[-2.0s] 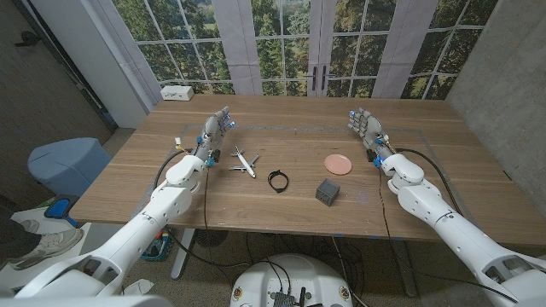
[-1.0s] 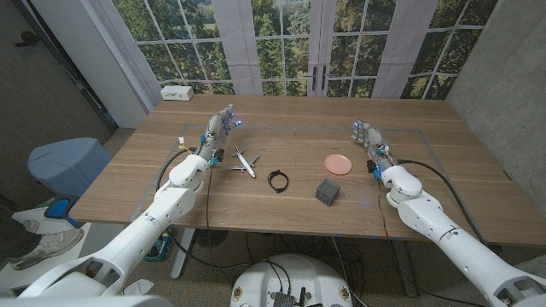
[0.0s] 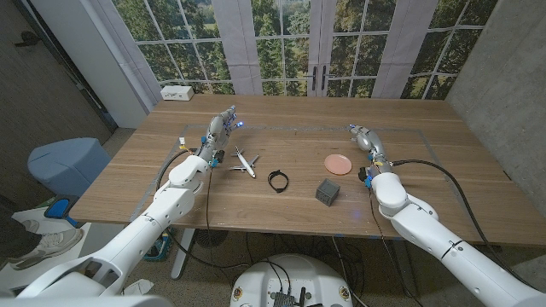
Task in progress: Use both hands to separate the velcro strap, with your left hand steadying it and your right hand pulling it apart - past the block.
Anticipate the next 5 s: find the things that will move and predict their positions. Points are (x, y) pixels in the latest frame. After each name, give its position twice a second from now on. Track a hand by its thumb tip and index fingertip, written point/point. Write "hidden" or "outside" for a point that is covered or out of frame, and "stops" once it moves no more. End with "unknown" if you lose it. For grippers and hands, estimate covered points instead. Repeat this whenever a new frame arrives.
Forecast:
right robot hand: (352, 139)/(350, 126) (345, 135)/(346, 126) (339, 135)/(341, 127) (331, 139)/(334, 130) (323, 143)/(327, 135) (316, 148)/(320, 138) (310, 152)/(314, 142) (304, 156)/(307, 146) (297, 160)/(301, 150) (293, 165)/(296, 154) (288, 170)/(291, 159)

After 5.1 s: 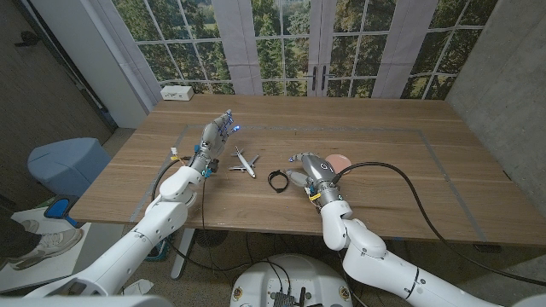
black velcro strap: (278, 181) (278, 181) (279, 180) (280, 180) (283, 180) (286, 180) (288, 181) (288, 182) (292, 172) (297, 161) (303, 153)
left robot hand: (238, 128)/(230, 111) (237, 129)/(230, 112) (237, 129)/(229, 112) (237, 129)/(229, 112) (236, 128)/(228, 112) (236, 128)/(227, 112) (236, 128)/(227, 112) (236, 128)/(228, 112) (241, 129)/(234, 113) (247, 131)/(243, 114) (253, 134)/(252, 117)
right robot hand: (287, 171)/(290, 159) (285, 176)/(289, 163) (286, 179)/(290, 166) (288, 181)/(291, 169) (290, 180)/(290, 171) (291, 178)/(289, 172) (293, 177)/(288, 172) (293, 177)/(290, 173) (298, 170)/(295, 163) (303, 160)/(301, 152) (306, 150)/(305, 142)

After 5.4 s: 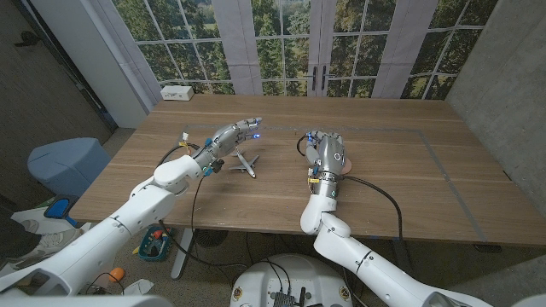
black velcro strap: (308, 146) (306, 139) (304, 133) (300, 130) (297, 127) (293, 126) (291, 125) (293, 123) (298, 123) (302, 121) (311, 119)
left robot hand: (258, 136)/(260, 119) (263, 137)/(266, 120) (269, 137)/(273, 123) (274, 138)/(279, 124) (280, 139)/(285, 125) (285, 140)/(288, 126) (288, 140)/(290, 128) (289, 139)/(293, 131) (292, 138)/(296, 133) stops
right robot hand: (308, 142)/(308, 135) (308, 136)/(309, 128) (308, 129)/(308, 122) (306, 125)/(305, 118) (302, 122)/(301, 116) (300, 120)/(298, 114) (298, 119)/(296, 113) (300, 117)/(298, 111) (307, 116)/(304, 110) (314, 115)/(312, 108) (322, 115)/(319, 107)

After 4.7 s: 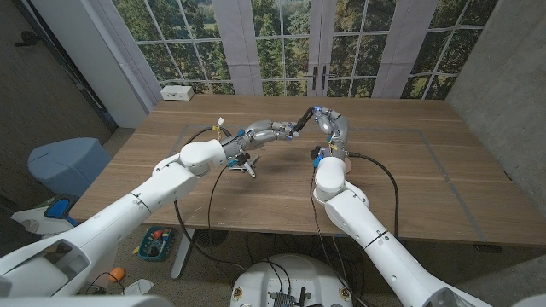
black velcro strap: (304, 119) (316, 119) (317, 119) (317, 123) (316, 130) (315, 137) (312, 141) (310, 144) stops
left robot hand: (292, 137)/(298, 134) (293, 139)/(299, 136) (293, 138)/(299, 129) (290, 134)/(293, 120) (283, 128)/(284, 112) (277, 122)/(274, 103) (270, 118)/(266, 99) (263, 116)/(259, 97) (257, 116)/(253, 97) (252, 117)/(247, 98) (248, 118)/(242, 99)
right robot hand: (317, 114)/(314, 107) (325, 115)/(322, 107) (327, 115)/(324, 107) (327, 118)/(324, 110) (325, 124)/(323, 117) (324, 129)/(323, 123) (322, 130)/(323, 124) (321, 129)/(325, 123) (321, 128)/(325, 120) (322, 128)/(325, 117) (322, 128)/(324, 114)

